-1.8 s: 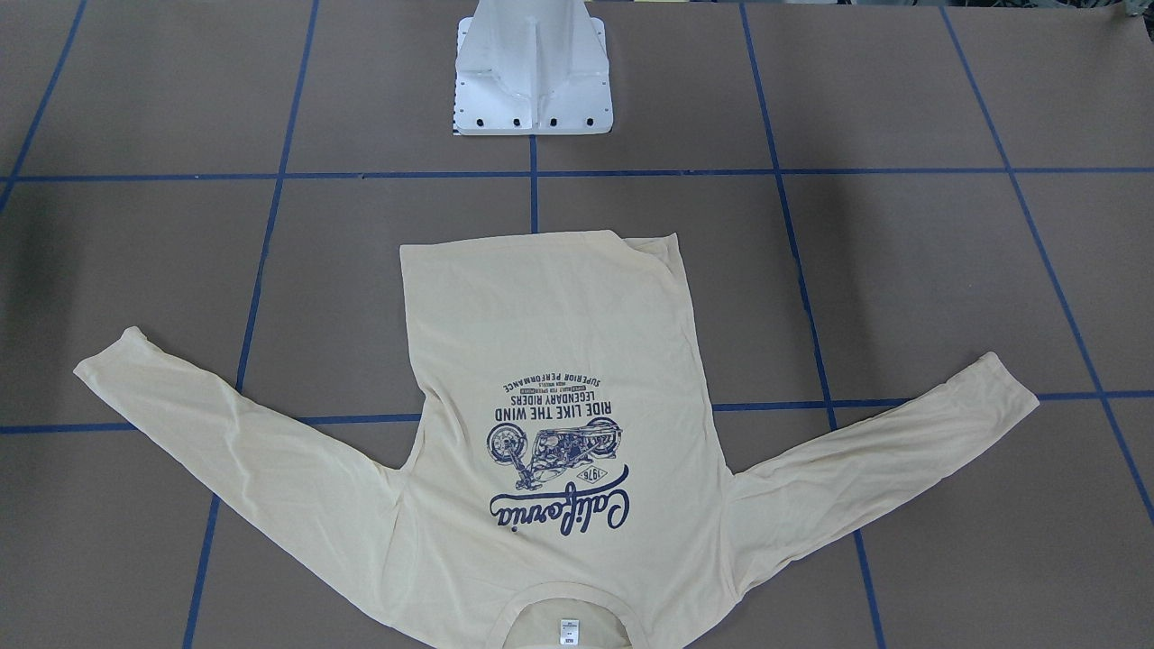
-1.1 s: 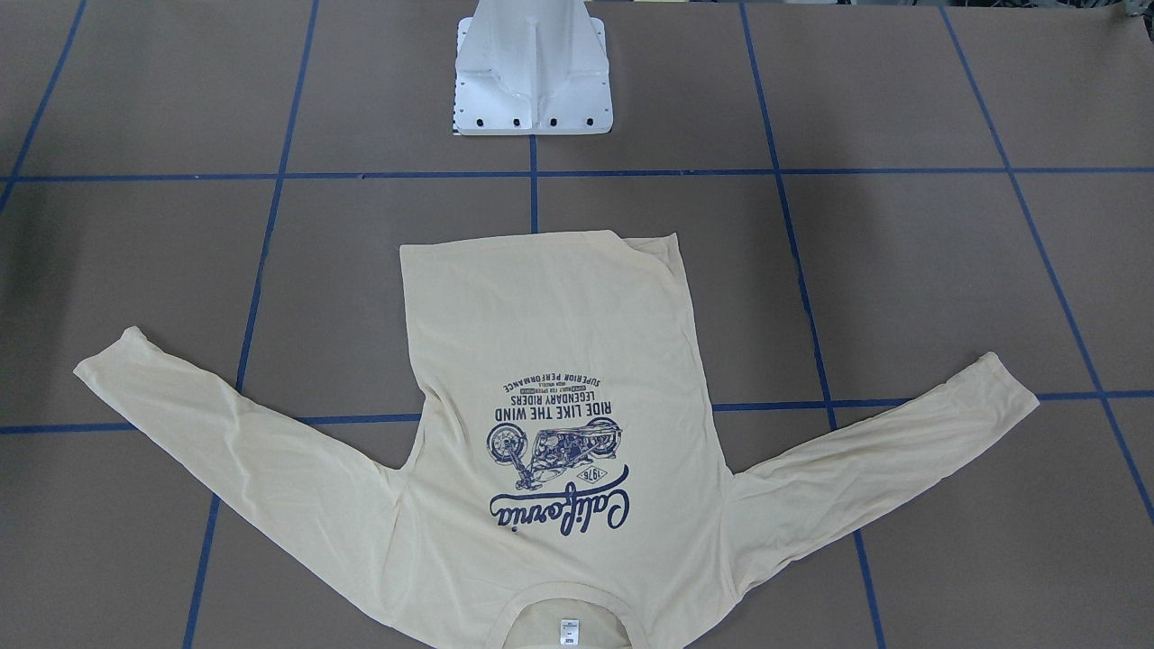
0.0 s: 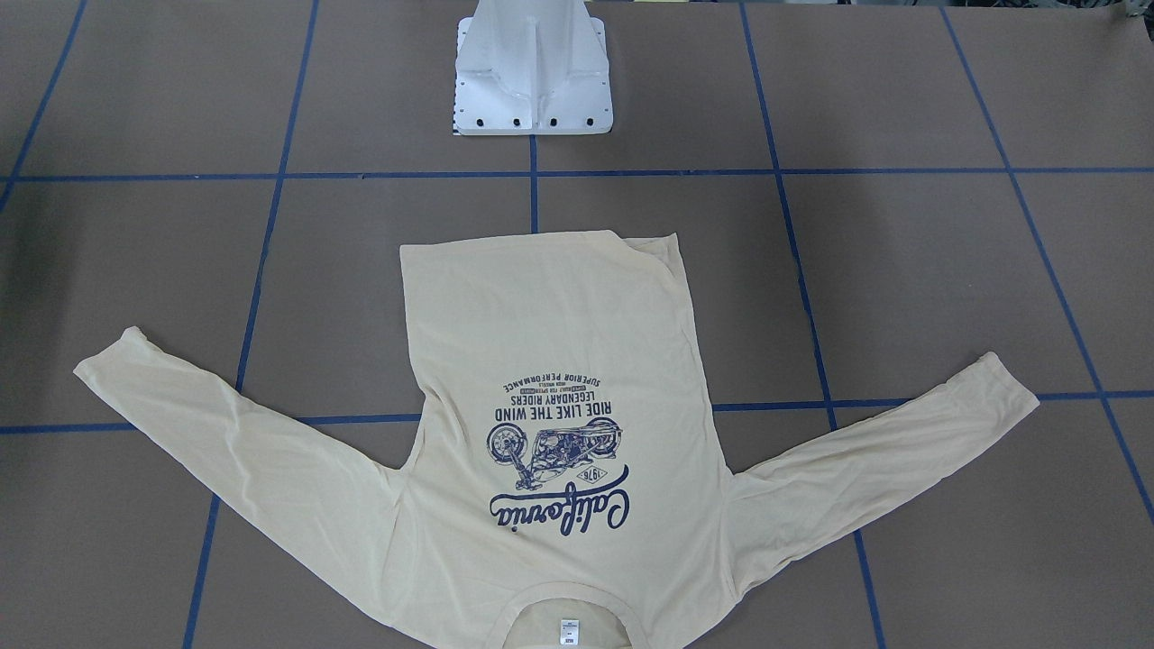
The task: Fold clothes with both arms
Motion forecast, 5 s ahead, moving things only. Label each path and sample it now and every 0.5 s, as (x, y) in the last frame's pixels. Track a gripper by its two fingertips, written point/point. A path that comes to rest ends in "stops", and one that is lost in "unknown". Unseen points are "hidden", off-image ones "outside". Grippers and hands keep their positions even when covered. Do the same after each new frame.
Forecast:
robot's right gripper: outside outside outside outside (23, 326)/outside (97, 334)/(31, 336) (104, 346)/(41, 339) (104, 356)/(43, 345) (108, 373)/(50, 361) (108, 376)/(57, 364) (107, 375)/(62, 364)

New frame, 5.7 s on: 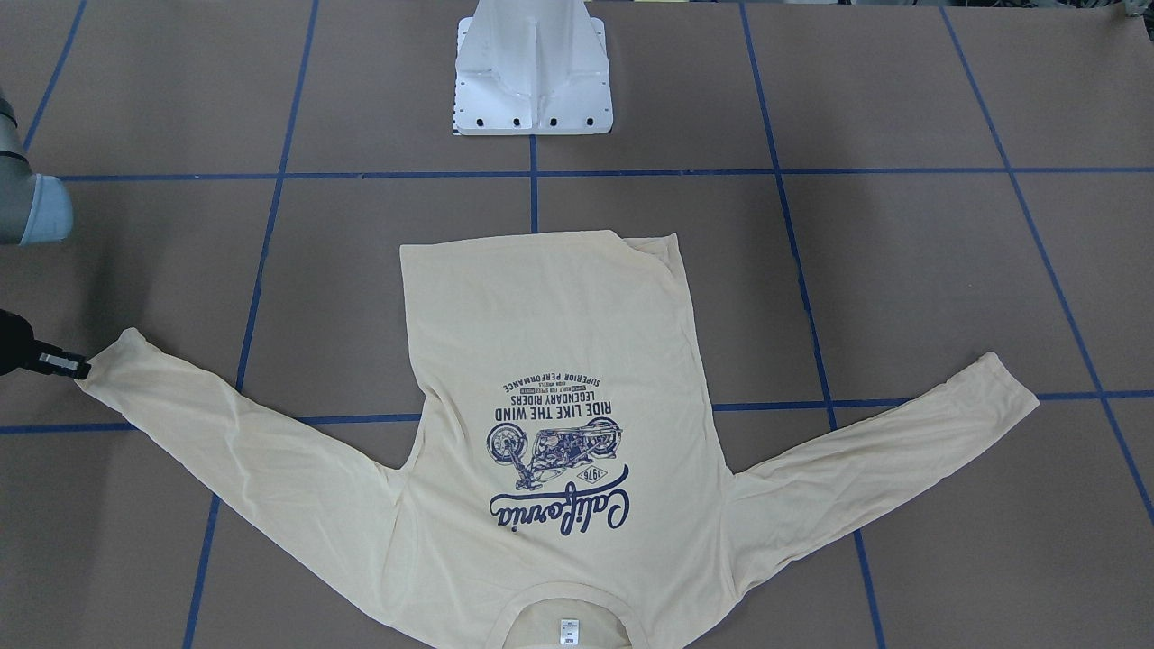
cream long-sleeve printed shirt: (552, 458) (564, 460) (577, 461) (588, 461) (599, 460) stops
robot's left gripper: outside outside outside outside outside outside outside/(1138, 214) outside/(1097, 269) (1099, 344)/(1045, 323) (1051, 383)/(1013, 368) (1056, 403)/(1024, 393)
robot's right gripper: (86, 371)/(85, 371) (154, 383)/(153, 383) (406, 421)/(406, 421) (620, 415)/(619, 415) (710, 413)/(709, 413) (759, 417)/(741, 415) (794, 396)/(715, 385) (574, 366)/(505, 353) (320, 313)/(256, 308) (235, 302)/(171, 298) (233, 302)/(167, 299)

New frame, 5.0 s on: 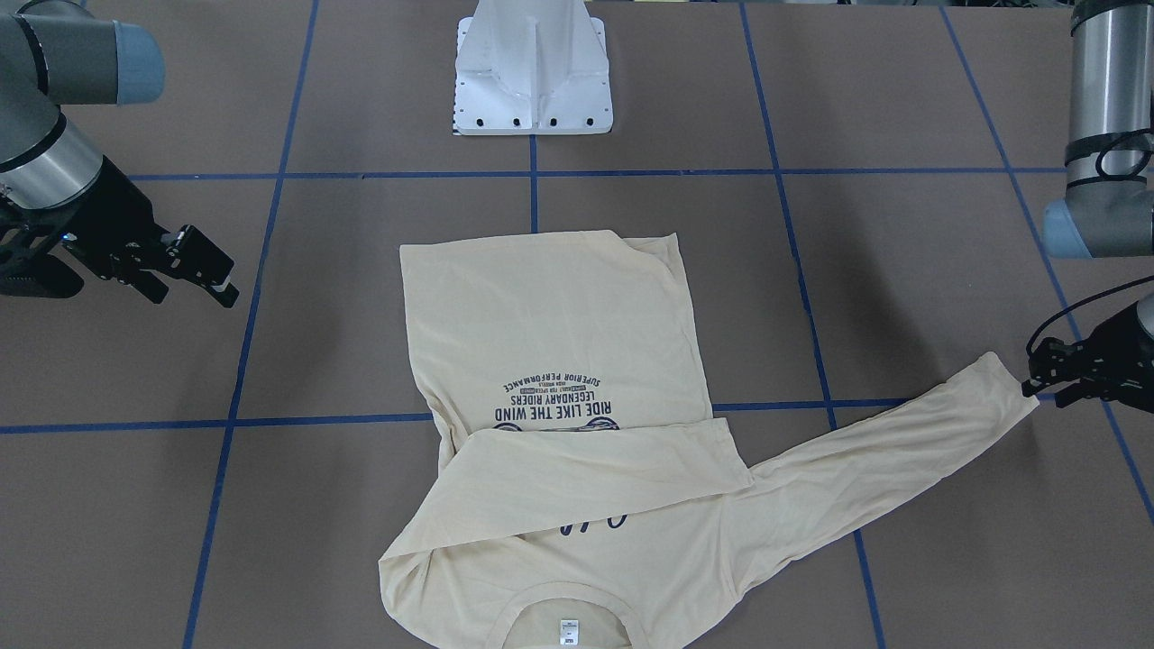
cream long-sleeve printed shirt: (602, 460) (602, 460) (602, 460) (602, 460) (602, 460) (602, 460) (602, 460) (593, 458) (584, 456) (574, 454) (570, 454)
robot's left gripper: (1055, 402)/(1024, 392) (1054, 408)/(1022, 399) (1045, 407)/(1014, 397) (1044, 405)/(1015, 397) (1041, 404)/(1016, 397) (1036, 403)/(1016, 397) (1024, 402)/(1022, 401) (992, 397)/(992, 396) (832, 349)/(832, 349) (609, 323)/(609, 323) (471, 366)/(470, 366)
robot's right gripper: (233, 302)/(167, 299) (233, 304)/(168, 300) (234, 304)/(168, 300) (235, 306)/(169, 302) (235, 306)/(169, 302) (234, 306)/(168, 302) (233, 306)/(167, 302) (226, 303)/(161, 299) (187, 303)/(120, 299) (102, 327)/(30, 322) (79, 336)/(6, 330)

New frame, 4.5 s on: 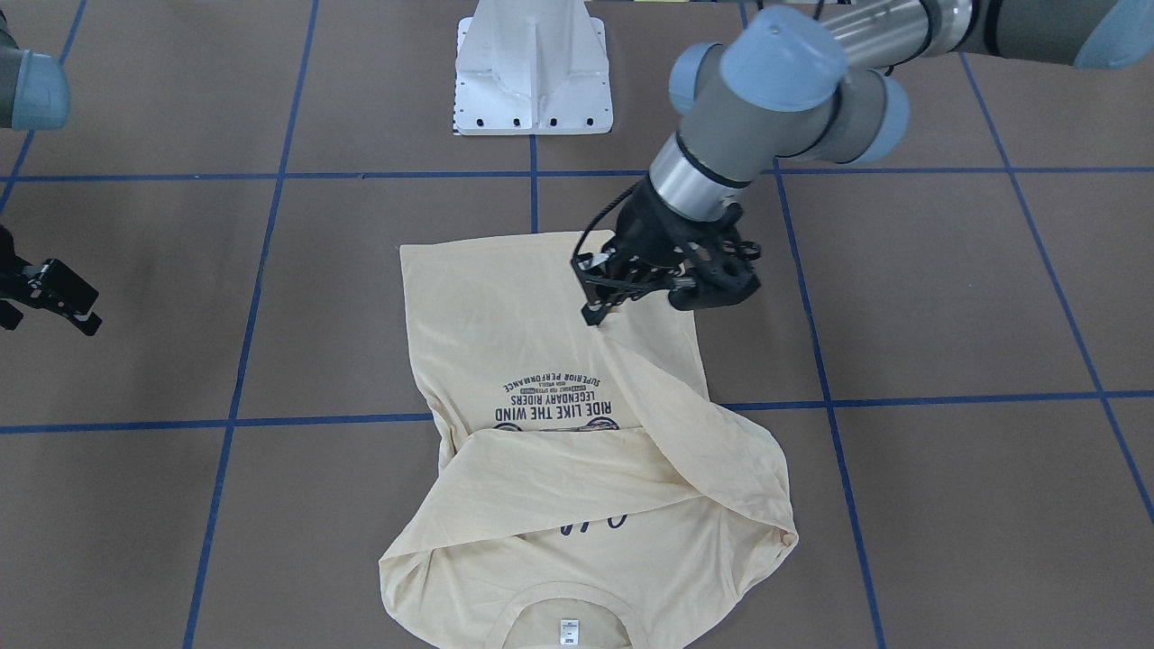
robot's left gripper: (589, 324)/(589, 324) (467, 372)/(466, 372) (451, 397)/(443, 399) (502, 364)/(455, 370) (623, 320)/(581, 315) (667, 316)/(627, 310) (672, 315)/(632, 309) (672, 316)/(632, 310) (673, 317)/(633, 312) (680, 319)/(641, 314) (716, 299)/(680, 300)
robot's right gripper: (96, 329)/(23, 324) (79, 336)/(6, 331) (84, 344)/(11, 338) (186, 320)/(125, 311) (379, 247)/(334, 235) (437, 245)/(396, 230) (446, 260)/(407, 243) (433, 265)/(395, 247) (426, 266)/(392, 249) (412, 259)/(411, 258) (409, 247)/(408, 246)

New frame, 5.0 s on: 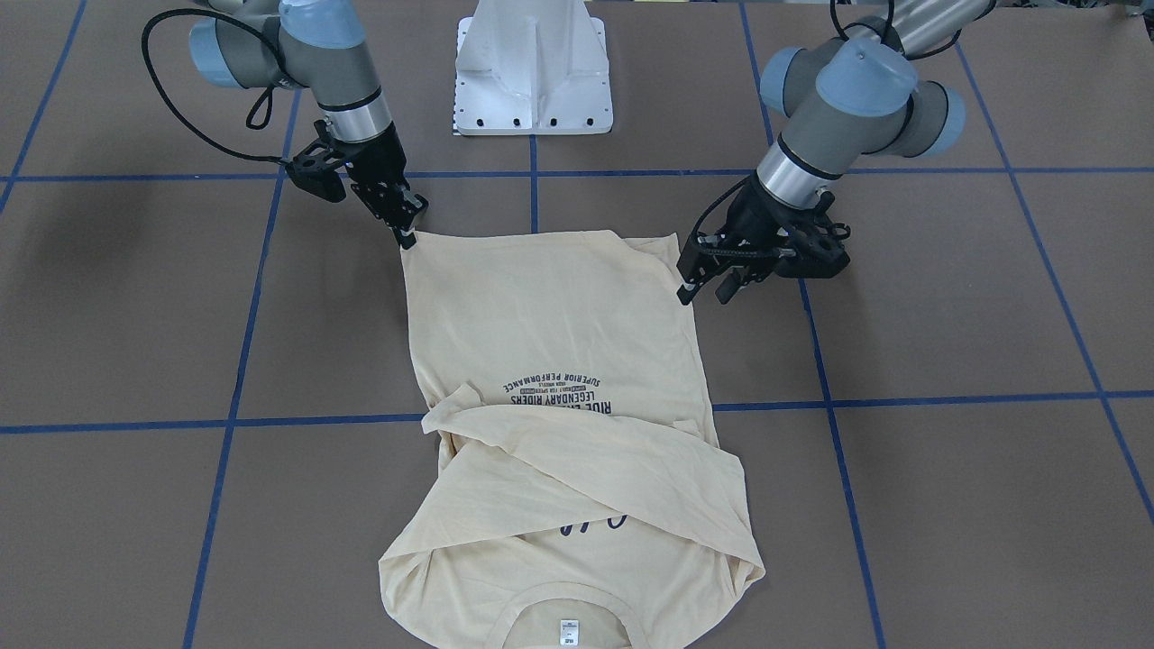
cream long-sleeve printed shirt: (564, 451) (564, 451) (565, 451) (565, 451) (566, 450) (560, 422) (553, 393) (548, 372) (549, 389) (550, 405) (550, 418)
robot's left gripper: (716, 301)/(680, 302) (688, 267)/(659, 270) (685, 257)/(660, 261) (679, 246)/(657, 251) (676, 244)/(657, 248) (664, 238)/(664, 238) (661, 188)/(661, 188) (644, 143)/(643, 143) (638, 135)/(638, 135) (664, 208)/(663, 208) (714, 304)/(713, 304)
robot's right gripper: (409, 247)/(408, 246) (407, 245)/(406, 244) (408, 245)/(407, 244) (409, 244)/(408, 244) (411, 243)/(410, 242) (414, 242)/(413, 241) (408, 214)/(407, 214) (398, 152)/(397, 151) (399, 168)/(398, 167) (382, 262)/(381, 261) (362, 343)/(361, 343)

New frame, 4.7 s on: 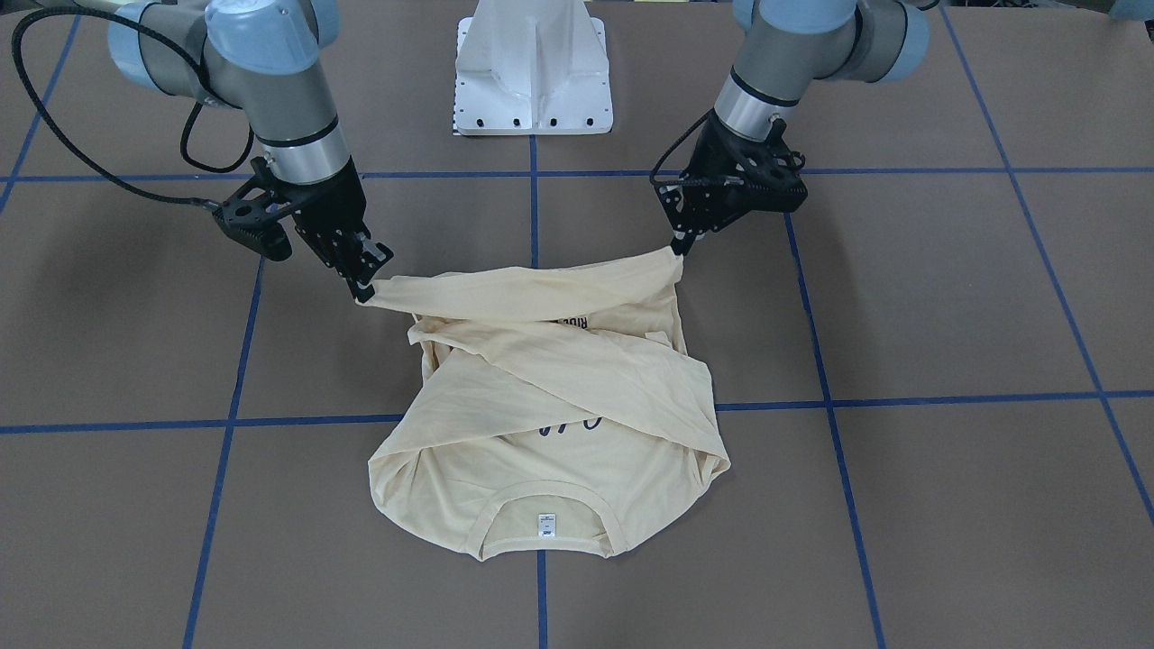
cream long-sleeve printed shirt: (550, 411) (550, 422) (550, 430) (550, 431) (550, 433) (550, 434) (550, 434) (550, 434) (550, 434) (544, 426) (538, 418)
robot's left gripper: (677, 253)/(676, 253) (729, 328)/(728, 328) (732, 410)/(731, 410) (740, 451)/(739, 451) (749, 472)/(742, 473) (785, 488)/(766, 489) (801, 467)/(781, 467) (818, 414)/(797, 412) (824, 402)/(802, 399) stops
robot's right gripper: (367, 297)/(366, 296) (364, 368)/(362, 367) (385, 434)/(383, 434) (388, 473)/(387, 472) (397, 494)/(391, 490) (407, 514)/(359, 478) (416, 385)/(376, 353) (427, 326)/(391, 301) (417, 342)/(383, 315) (423, 359)/(393, 335) (419, 355)/(407, 346)

